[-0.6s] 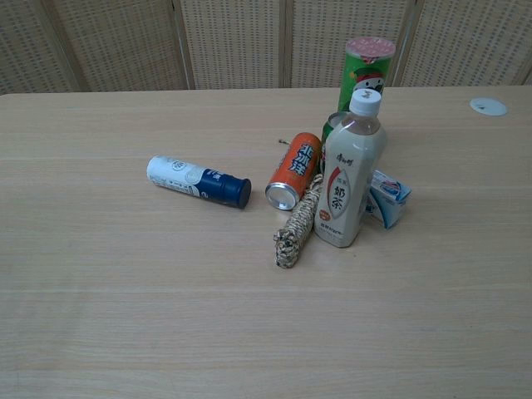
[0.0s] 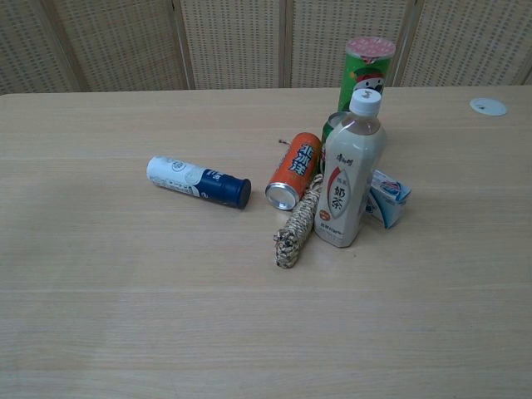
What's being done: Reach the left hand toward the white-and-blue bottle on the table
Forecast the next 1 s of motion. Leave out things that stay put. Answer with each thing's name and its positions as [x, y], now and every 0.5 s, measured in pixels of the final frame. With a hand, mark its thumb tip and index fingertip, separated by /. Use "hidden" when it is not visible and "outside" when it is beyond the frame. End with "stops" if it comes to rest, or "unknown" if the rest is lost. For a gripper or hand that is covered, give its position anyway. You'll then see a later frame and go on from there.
left robot hand: outside [103, 192]/[158, 115] [176, 209]/[223, 152]

